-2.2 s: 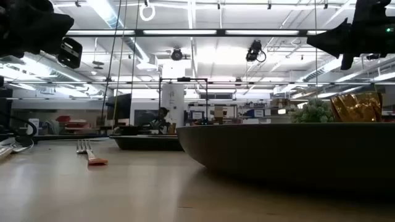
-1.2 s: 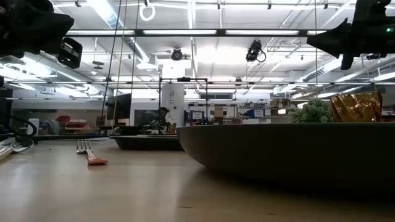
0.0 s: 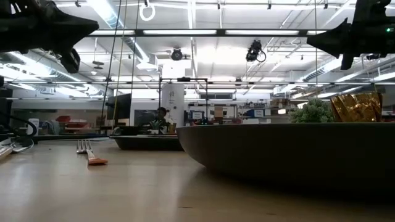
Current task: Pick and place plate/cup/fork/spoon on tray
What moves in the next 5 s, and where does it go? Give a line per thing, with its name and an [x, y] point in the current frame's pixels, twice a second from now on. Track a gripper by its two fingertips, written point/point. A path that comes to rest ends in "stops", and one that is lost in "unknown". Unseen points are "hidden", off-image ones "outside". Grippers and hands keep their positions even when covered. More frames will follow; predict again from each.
gold faceted cup: [357, 121] [357, 121] [357, 121] [357, 121] [357, 121] [357, 121] [357, 121] [365, 121] [374, 121] [376, 120] [381, 119]
robot's left gripper: [99, 27]/[99, 26] [112, 41]/[112, 40] [135, 48]/[135, 47] [168, 54]/[169, 52] [170, 56]/[171, 55] [171, 54]/[172, 53] [171, 53]/[172, 51] stops
robot's right gripper: [308, 41]/[308, 42] [310, 33]/[310, 34] [310, 43]/[310, 44] [323, 69]/[323, 70] [327, 90]/[327, 91] [325, 106]/[325, 107] [330, 123]/[330, 123] [338, 128]/[338, 128] [338, 128]/[338, 128] [354, 121]/[355, 121] [383, 127]/[383, 127]

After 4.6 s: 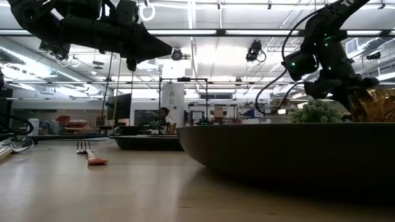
gold faceted cup: [376, 120] [383, 119] [390, 118] [394, 117] [394, 117] [394, 117] [394, 117] [394, 117] [394, 117] [394, 117] [393, 113]
robot's left gripper: [172, 51]/[172, 49] [172, 51]/[172, 49] [178, 45]/[178, 42] [229, 44]/[230, 39] [295, 42]/[299, 33] [348, 40]/[356, 34] [387, 41]/outside outside [381, 58]/[390, 59] [379, 54]/[388, 56] [380, 46]/[390, 48]
robot's right gripper: [360, 120]/[361, 120] [384, 126]/[384, 126] [393, 125]/[393, 125] [394, 126]/[394, 126] [383, 113]/[383, 113] [362, 104]/[363, 105] [360, 103]/[360, 103] [361, 103]/[361, 103] outside outside outside

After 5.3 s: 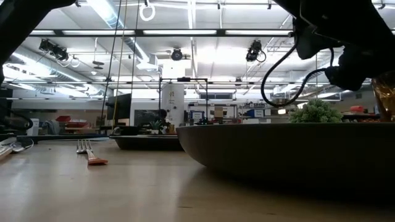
gold faceted cup: [391, 107] [392, 107] [393, 106] [393, 106] [389, 100] [381, 86] [373, 72] [342, 73] [276, 97] [251, 117] [252, 120]
robot's left gripper: [387, 43]/outside outside outside outside outside outside [387, 59]/[387, 59] [342, 27]/[342, 27] [278, 77]/[278, 77] [258, 100]/[258, 100] [258, 99]/[261, 100]
robot's right gripper: outside outside outside outside outside outside [385, 102]/[386, 102] [337, 85]/[337, 85] [326, 83]/[326, 83] [323, 83]/[323, 83] [322, 82]/[322, 82]

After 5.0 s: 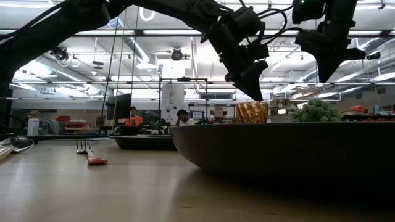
gold faceted cup: [252, 120] [252, 120] [255, 120] [257, 120] [263, 120] [264, 120] [264, 119] [262, 118] stops
robot's left gripper: [258, 99]/[261, 100] [253, 89]/[255, 91] [230, 120]/[231, 121] [240, 124]/[242, 125] [246, 121]/[248, 122] [267, 127]/[269, 128] [267, 122]/[273, 125] [265, 114]/[274, 119] [258, 111]/[268, 117] [248, 112]/[258, 119] [251, 112]/[262, 116]
robot's right gripper: [322, 82]/[322, 82] [320, 82]/[320, 82] [314, 80]/[314, 80] [312, 79]/[312, 79] [312, 79]/[312, 79] [308, 78]/[308, 78] [305, 76]/[305, 76] stops

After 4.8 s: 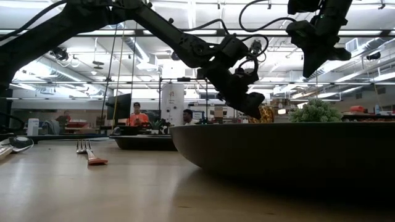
dark round plate: [297, 155] [297, 155] [297, 155] [297, 155] [297, 155] [297, 155] [297, 155] [297, 155] [298, 152] [290, 116] [255, 104]
robot's left gripper: [249, 112]/[260, 117] [244, 113]/[252, 119] [218, 105]/[220, 108] [182, 82]/[183, 82] [151, 78]/[150, 77] [139, 81]/[139, 73] [138, 115]/[142, 98] [156, 122]/[160, 108] [162, 96]/[163, 81] [157, 86]/[157, 72] [157, 85]/[158, 71]
robot's right gripper: [305, 76]/[305, 76] [305, 75]/[306, 75] [306, 61]/[306, 61] [300, 74]/[300, 74] [364, 113]/[366, 115] [387, 127]/[394, 132] outside [394, 156]/outside [374, 145]/[375, 145] [316, 102]/[317, 102] [288, 95]/[289, 95]

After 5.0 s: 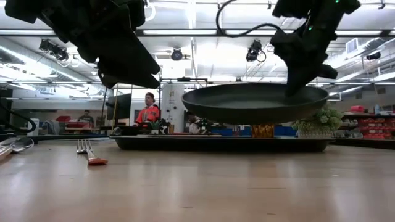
dark round plate: [255, 104] [253, 118] [259, 128] [257, 136] stops
robot's left gripper: [157, 85]/[158, 71] [157, 86]/[157, 72] [157, 86]/[158, 73] [158, 86]/[159, 73] [118, 121]/[121, 111] [113, 124]/[124, 116] [101, 101]/[114, 96] [53, 139]/[73, 138] [60, 123]/[80, 122] [82, 142]/[101, 142] [73, 154]/[93, 154]
robot's right gripper: [288, 95]/[289, 95] [290, 117]/[291, 117] [297, 126]/[300, 127] [298, 124]/[303, 127] [279, 90]/[283, 93] [248, 68]/[250, 71] [242, 66]/[243, 69] [259, 48]/[256, 51] [274, 53]/[270, 56] [273, 42]/[269, 46] [273, 38]/[269, 43]

